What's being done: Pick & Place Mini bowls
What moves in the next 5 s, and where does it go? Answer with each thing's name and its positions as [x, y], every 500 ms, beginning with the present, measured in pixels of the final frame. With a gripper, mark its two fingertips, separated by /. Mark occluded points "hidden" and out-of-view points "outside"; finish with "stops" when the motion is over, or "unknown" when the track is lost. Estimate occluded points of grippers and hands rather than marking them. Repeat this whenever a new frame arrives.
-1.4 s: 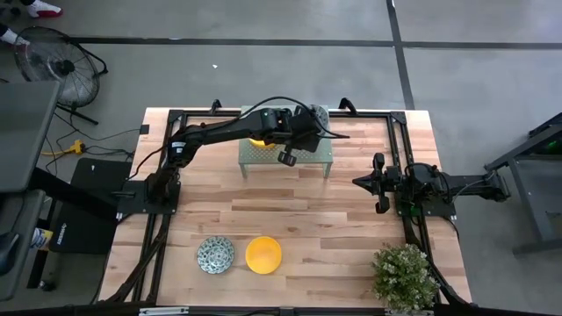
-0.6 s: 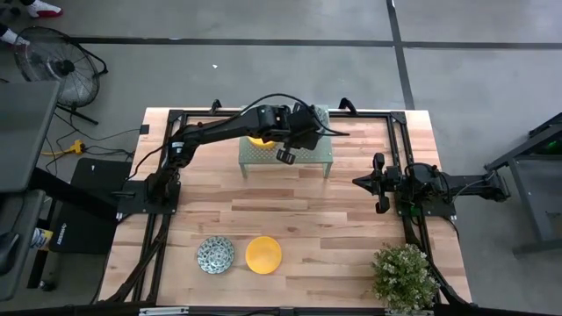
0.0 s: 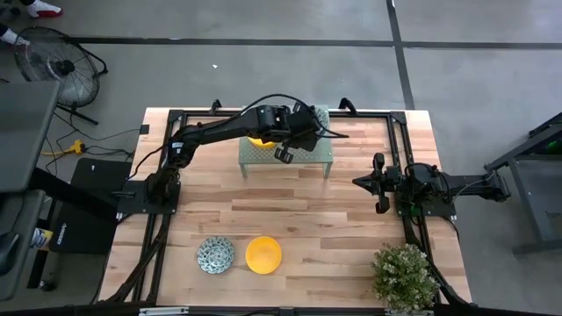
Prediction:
robot's left gripper: [303, 129]/[301, 133] [306, 129]/[302, 137] [308, 130]/[304, 137] [311, 132]/[307, 139] [321, 130]/[321, 139] [311, 110]/[315, 118] [314, 131]/[316, 139] [302, 140]/[301, 149] [265, 146]/[262, 155] [209, 183]/[205, 191] [200, 221]/[196, 229]

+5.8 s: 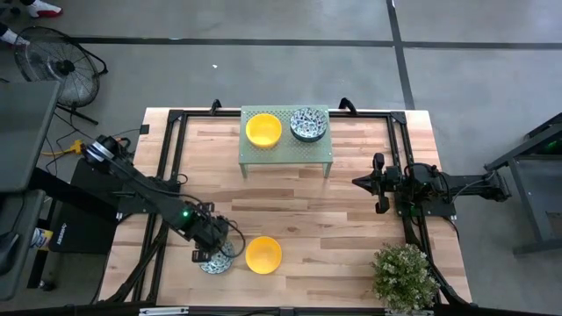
teal patterned bowl: [215, 255] [215, 255] [215, 255] [218, 255] [221, 255] [233, 245] [261, 223] [287, 197] [312, 173] [330, 153] [330, 136]
robot's left gripper: [213, 232]/[213, 240] [214, 233]/[213, 241] [217, 237]/[215, 245] [219, 243]/[218, 244] [226, 241]/[226, 241] [239, 229]/[239, 230] [266, 205]/[266, 205] [282, 169]/[282, 169] [300, 159]/[300, 159] [320, 137]/[320, 137] [320, 121]/[320, 121]
robot's right gripper: [352, 181]/[352, 181] [352, 181]/[352, 181] [352, 181]/[352, 181] [352, 181]/[352, 181] [352, 181]/[352, 181] [352, 181]/[352, 181] [352, 181]/[352, 181] [352, 181]/[352, 181] [353, 180]/[353, 180] [365, 171]/[365, 171] [361, 150]/[361, 150]

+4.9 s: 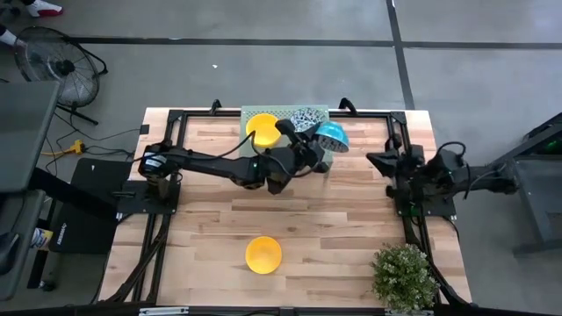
teal patterned bowl: [331, 138] [327, 126] [330, 123] [332, 117] [334, 110] [337, 110] [342, 118] [345, 124] stops
robot's left gripper: [320, 123]/[320, 124] [316, 112]/[316, 112] [321, 105]/[321, 106] [324, 107]/[324, 108] [325, 104]/[325, 104] [329, 95]/[330, 96] [333, 105]/[334, 105] [335, 106]/[335, 107] [339, 107]/[339, 108] [341, 110]/[341, 110] [341, 110]/[343, 116]
robot's right gripper: [367, 156]/[367, 156] [350, 139]/[350, 139] [352, 142]/[358, 137] [338, 138]/[352, 125] [339, 140]/[353, 127] [347, 143]/[362, 132] [348, 141]/[362, 129] [352, 132]/[366, 122] [357, 129]/[363, 124] [358, 129]/[364, 125] [366, 126]/[366, 125]

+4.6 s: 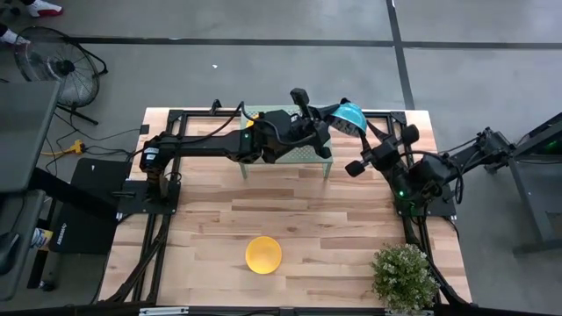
teal patterned bowl: [349, 119] [349, 122] [350, 125] [350, 126] [350, 127] [352, 123] [339, 123] [324, 121] [318, 112] [312, 110] [310, 117]
robot's left gripper: [341, 109]/[341, 110] [340, 110]/[343, 117] [338, 106]/[341, 114] [339, 104]/[340, 111] [339, 109]/[336, 111] [301, 67]/[299, 71] [289, 64]/[291, 71] [280, 94]/[280, 102] [261, 132]/[258, 140] [256, 148]/[252, 154] [253, 154]/[250, 161]
robot's right gripper: [358, 129]/[364, 125] [366, 126]/[366, 126] [366, 125]/[366, 125] [366, 125]/[366, 125] [367, 123]/[367, 123] [371, 117]/[371, 117] [358, 122]/[358, 122] [334, 111]/[334, 111] [328, 105]/[328, 105] [321, 106]/[321, 106] [322, 113]/[322, 113]

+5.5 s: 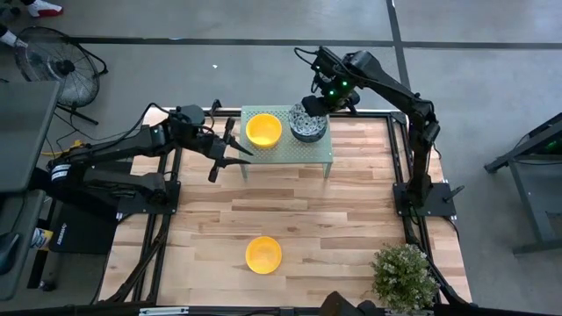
robot's left gripper: [254, 155]/[251, 161] [254, 153]/[252, 160] [254, 152]/[252, 159] [254, 153]/[252, 160] [253, 157]/[251, 164] [255, 168]/[254, 175] [263, 183]/[262, 190] [264, 204]/[264, 211] [261, 221]/[262, 227] [258, 230]/[259, 236] [258, 240]/[259, 246]
robot's right gripper: [319, 116]/[319, 116] [324, 117]/[324, 117] [320, 117]/[325, 115] [328, 108]/[334, 106] [337, 119]/[342, 113] [334, 151]/[336, 141] [339, 179]/[339, 171] [355, 193]/[354, 186] [360, 198]/[358, 190] stops

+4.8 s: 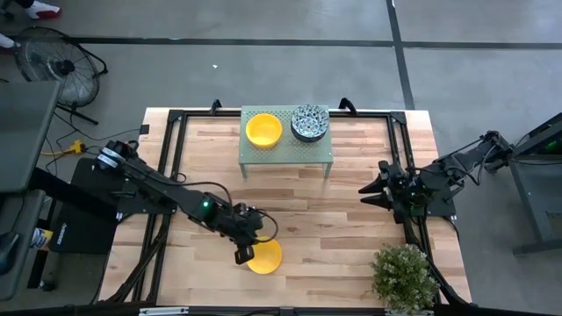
robot's left gripper: [257, 236]/[258, 242] [253, 233]/[255, 239] [254, 232]/[257, 237] [256, 242]/[258, 248] [254, 244]/[257, 249] [255, 243]/[258, 248] [250, 227]/[253, 233] [263, 228]/[265, 234] [253, 224]/[254, 238] [248, 232]/[251, 246] [249, 240]/[252, 247]

